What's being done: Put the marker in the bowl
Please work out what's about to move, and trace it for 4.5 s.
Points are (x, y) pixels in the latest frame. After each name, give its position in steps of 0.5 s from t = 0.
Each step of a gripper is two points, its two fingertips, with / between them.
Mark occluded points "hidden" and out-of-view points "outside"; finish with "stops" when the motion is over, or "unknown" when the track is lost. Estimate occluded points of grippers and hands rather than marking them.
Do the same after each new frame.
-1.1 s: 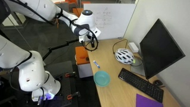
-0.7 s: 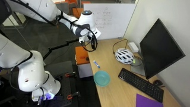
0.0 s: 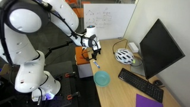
blue and white marker: (97, 64) (97, 64) (97, 64) (98, 64) (99, 62) (101, 64) (104, 70) (105, 74) (101, 78) (101, 80)
gripper: (96, 60)/(100, 54) (95, 64)/(100, 60) (95, 63)/(99, 60) (97, 63)/(98, 62) (97, 62)/(98, 61) (102, 61)/(103, 60) (105, 67)/(106, 66) (102, 73)/(104, 72) (99, 75)/(102, 74) (100, 70)/(106, 66)

